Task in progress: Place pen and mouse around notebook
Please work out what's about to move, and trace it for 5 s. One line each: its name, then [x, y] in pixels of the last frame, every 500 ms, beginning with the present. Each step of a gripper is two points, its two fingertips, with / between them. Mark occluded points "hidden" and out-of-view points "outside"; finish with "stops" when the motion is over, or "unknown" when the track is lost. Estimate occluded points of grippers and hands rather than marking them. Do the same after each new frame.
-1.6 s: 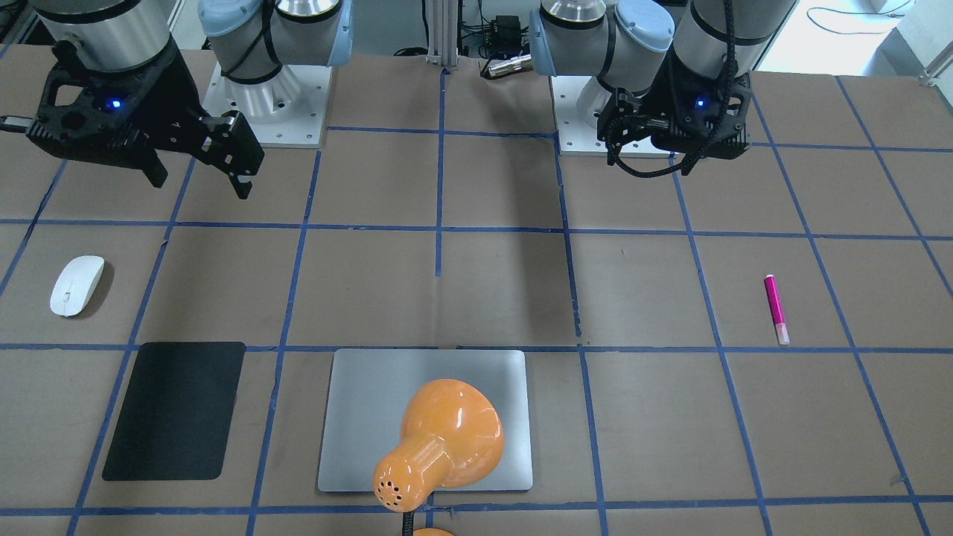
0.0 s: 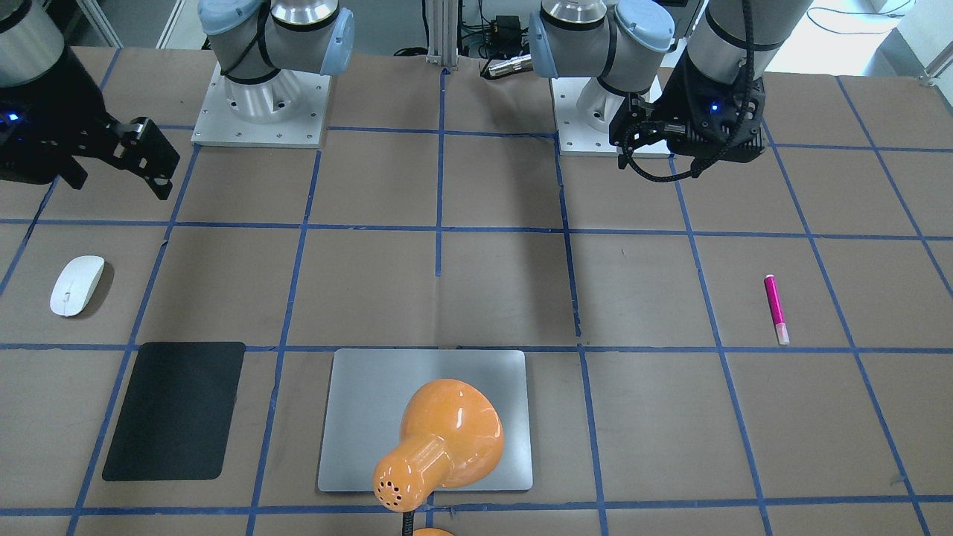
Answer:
white computer mouse: [77, 284] [77, 284] [77, 284] [77, 284] [77, 284] [77, 284] [70, 286] [84, 315] [119, 369] [147, 403] [167, 415]
pink pen with white cap: [776, 308] [776, 308] [776, 308] [776, 308] [776, 308] [776, 308] [776, 308] [780, 311] [789, 316] [766, 324] [711, 331]
robot's left gripper: [688, 174]/[622, 165] [722, 184]/[657, 182] [791, 227]/[731, 226] [818, 260]/[766, 258] [814, 295]/[765, 289] [806, 309]/[759, 302] [796, 310]/[763, 304] [782, 309]/[774, 308] [788, 310]/[779, 309] [782, 328]/[774, 329] [708, 329]/[701, 333]
robot's right gripper: [164, 193]/[86, 183] [84, 198]/[10, 190] [58, 251]/outside [92, 270]/[39, 268] [106, 279]/[54, 278] [106, 282]/[57, 280] [98, 284]/[64, 283] [70, 294]/[32, 293] [122, 357]/[80, 359] [183, 400]/[142, 402] [192, 408]/[153, 410]

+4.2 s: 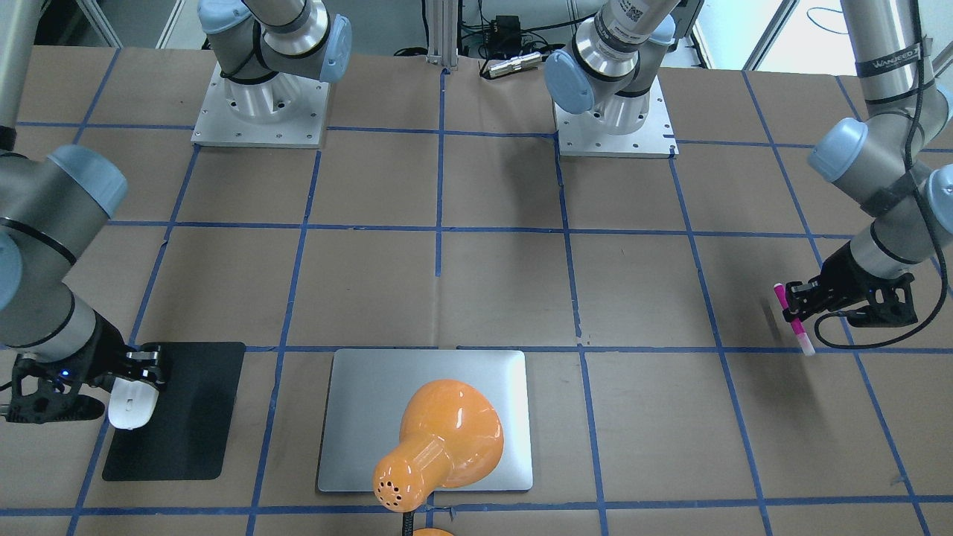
white computer mouse: [136, 395] [158, 409] [167, 415] stops
pink pen with white cap: [794, 319] [743, 328] [671, 326] [583, 315] [498, 305] [461, 302] [436, 300] stops
robot's left gripper: [792, 318]/[784, 318] [755, 329]/[747, 332] [658, 325]/[652, 330] [570, 314]/[565, 322] [496, 301]/[493, 309] [448, 299]/[445, 307] [435, 293]/[432, 302] [463, 285]/[436, 319] [515, 298]/[473, 324] [578, 289]/[530, 308] [634, 254]/[576, 262]
robot's right gripper: [163, 384]/[120, 386] [189, 406]/[149, 409] [194, 408]/[154, 410] [192, 405]/[134, 406] [188, 350]/[119, 349] [262, 256]/[182, 248] [290, 195]/[204, 191] [289, 182]/[206, 180] [278, 198]/[195, 195] stops

